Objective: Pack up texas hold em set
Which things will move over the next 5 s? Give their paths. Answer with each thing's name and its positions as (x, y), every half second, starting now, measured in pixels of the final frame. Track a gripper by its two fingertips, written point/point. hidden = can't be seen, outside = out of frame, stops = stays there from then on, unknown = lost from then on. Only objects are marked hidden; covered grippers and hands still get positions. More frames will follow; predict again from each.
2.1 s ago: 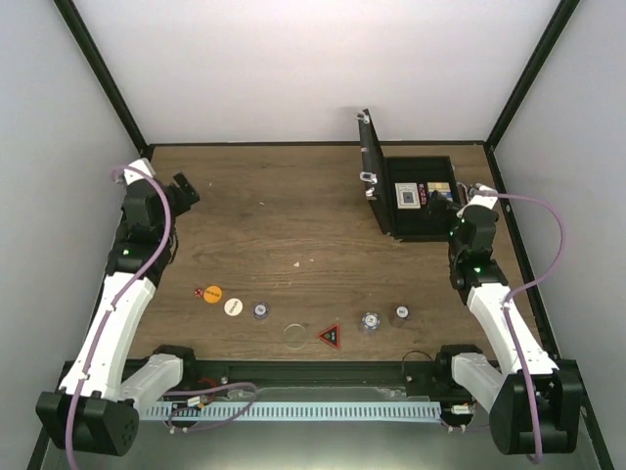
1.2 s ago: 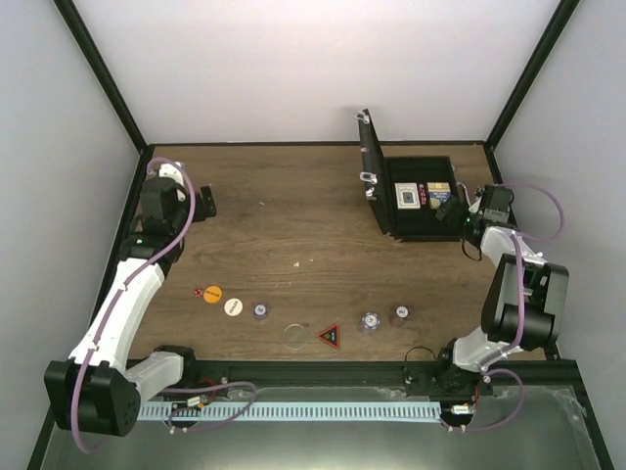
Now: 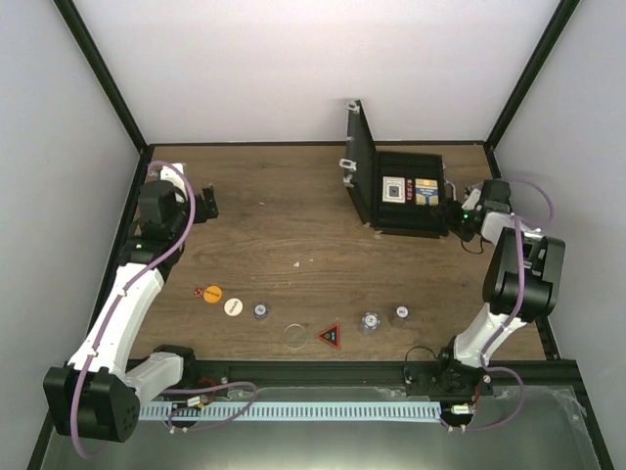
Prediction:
black poker case: (394, 180) (359, 164) (359, 164) (359, 164) (359, 164) (353, 164) (340, 165) (318, 167) (309, 167) stops
robot's right gripper: (430, 211)/(449, 224) (360, 223)/(380, 228) (391, 186)/(413, 193) (416, 171)/(434, 180) (417, 160)/(436, 168) (408, 162)/(425, 165) (398, 179)/(412, 180) (361, 199)/(375, 199) (362, 194)/(374, 193) (365, 189)/(373, 187) (366, 194)/(367, 194)

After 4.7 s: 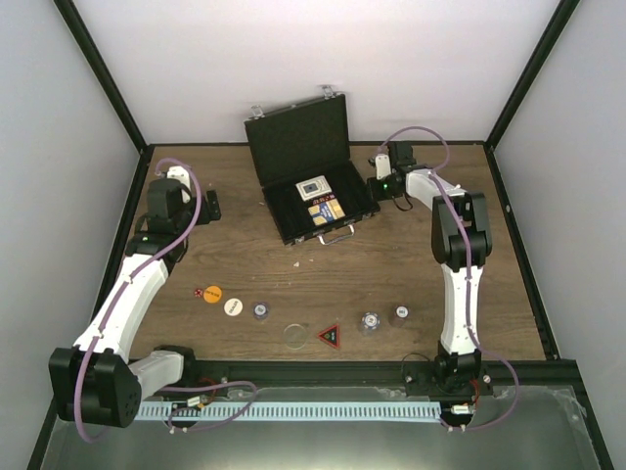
black poker case: (309, 167) (311, 171) (332, 196) (337, 201) stops
red-brown chip stack: (399, 315) (399, 315) (399, 315) (399, 315) (399, 315) (399, 315) (399, 315) (399, 315) (398, 315) (384, 281) (360, 262)
robot's left gripper: (177, 195)/(214, 193) (170, 197)/(209, 194) (182, 203)/(219, 200) (182, 198)/(219, 196) (182, 197)/(220, 195) (182, 196)/(220, 194) (186, 196)/(224, 195) (187, 196)/(225, 195) (188, 196)/(226, 196) (194, 196)/(231, 197) (282, 221)/(304, 247)
robot's right gripper: (365, 193)/(370, 192) (367, 201)/(369, 201) (384, 236)/(386, 236) (387, 245)/(392, 246) (380, 242)/(411, 250) (377, 275)/(408, 285) (388, 298)/(413, 308) (390, 307)/(409, 314) (391, 309)/(406, 315) (393, 286)/(409, 291) (353, 254)/(366, 257)

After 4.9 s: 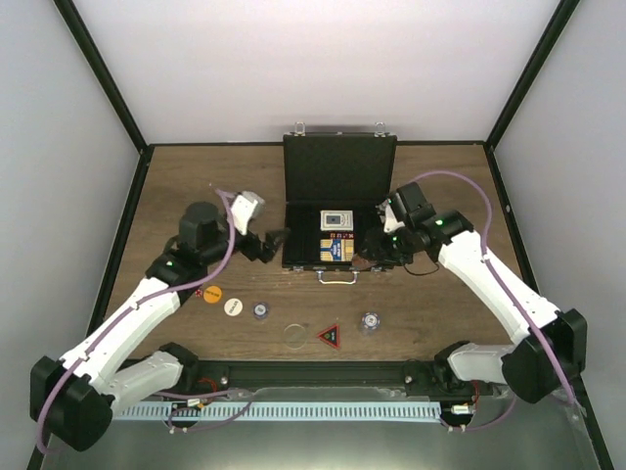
red-brown chip stack: (364, 260) (337, 268) (320, 273) (322, 273) (322, 273) (321, 274) (316, 268) (308, 250) (304, 248) (300, 247) (296, 247)
robot's left gripper: (263, 210)/(290, 232) (321, 257)/(329, 291) (324, 264)/(331, 290) (322, 264)/(330, 285) (321, 264)/(329, 283) (322, 266)/(327, 282) (316, 272)/(324, 286) (304, 248)/(317, 254) (293, 237)/(307, 239) (291, 242)/(305, 243) (290, 245)/(304, 246)
robot's right gripper: (359, 253)/(373, 255) (322, 267)/(332, 267) (316, 268)/(326, 269) (315, 268)/(324, 269) (314, 267)/(323, 268) (313, 267)/(323, 268) (330, 234)/(356, 238) (360, 226)/(389, 224) (361, 237)/(391, 233) (356, 236)/(386, 232) (356, 240)/(386, 236)

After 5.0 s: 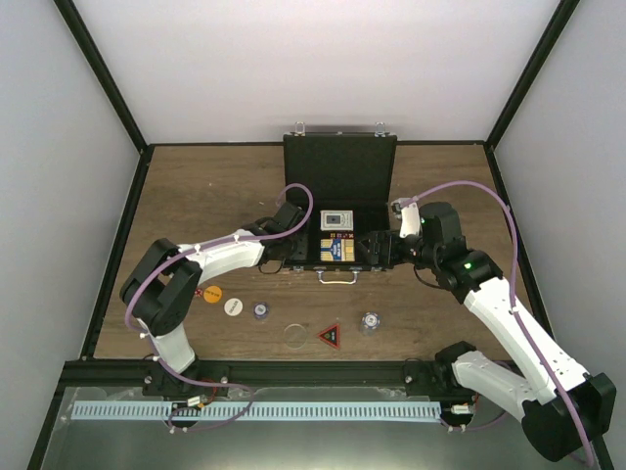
robot's left gripper: (290, 245)/(304, 246) (286, 233)/(308, 236) (293, 220)/(305, 221) (297, 229)/(308, 231) (297, 235)/(309, 236) (262, 216)/(295, 219) (236, 249)/(269, 247) (236, 255)/(268, 252) stops
robot's right gripper: (356, 240)/(386, 236) (358, 239)/(388, 235) (359, 238)/(389, 235) (358, 238)/(388, 236) (358, 238)/(388, 236) (361, 261)/(394, 264) (347, 302)/(378, 303) (354, 324)/(384, 323) (353, 321)/(381, 320) (355, 327)/(377, 325) (359, 328)/(375, 325)

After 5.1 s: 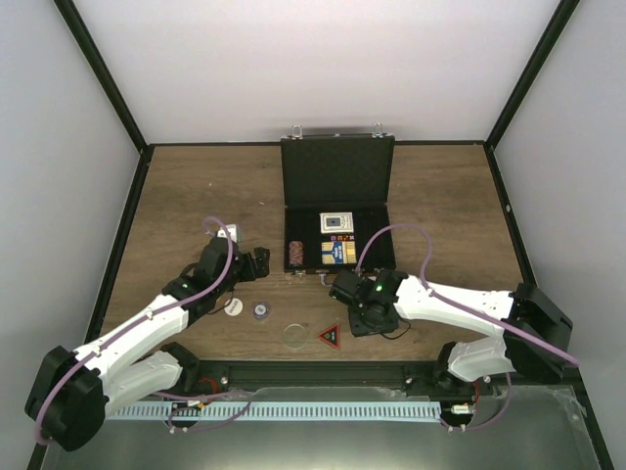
pink and grey chip stack: hidden (358, 305) (324, 285) (322, 286) (321, 287) (321, 289) (311, 279) (299, 265) (291, 246) (291, 218) (292, 198)
robot's left gripper: (237, 255)/(269, 252) (252, 248)/(281, 254) (301, 275)/(316, 298) (321, 284)/(333, 306) (323, 286)/(334, 306) (326, 293)/(333, 307) (322, 299)/(330, 312) (297, 290)/(309, 298) (281, 247)/(295, 250) (278, 224)/(292, 225) (287, 204)/(301, 204)
robot's right gripper: (359, 327)/(375, 325) (352, 305)/(368, 303) (328, 283)/(338, 283) (324, 288)/(332, 289) (323, 292)/(330, 292) (323, 295)/(331, 296) (319, 287)/(337, 286) (338, 263)/(367, 262) (355, 256)/(388, 256) (364, 251)/(397, 251) (358, 259)/(390, 260)

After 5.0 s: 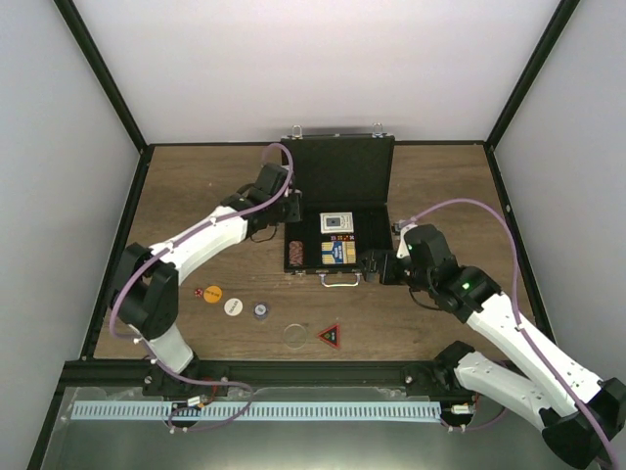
pink and grey chip stack: (292, 198) hidden hidden (296, 229) stops
robot's left gripper: (287, 205)/(301, 205) (290, 213)/(303, 213) (292, 222)/(305, 221) (289, 229)/(302, 229) (287, 208)/(309, 210) (296, 212)/(309, 214) (298, 220)/(308, 221) (289, 201)/(314, 203) (247, 261)/(275, 260) (252, 291)/(277, 291) (253, 297)/(275, 298)
robot's right gripper: (357, 259)/(390, 260) (357, 262)/(389, 263) (356, 266)/(387, 267) (351, 264)/(381, 266) (348, 263)/(378, 265) (345, 263)/(375, 266) (343, 263)/(373, 266) (345, 256)/(376, 259) (351, 262)/(381, 267) (345, 275)/(375, 282) (342, 278)/(371, 283)

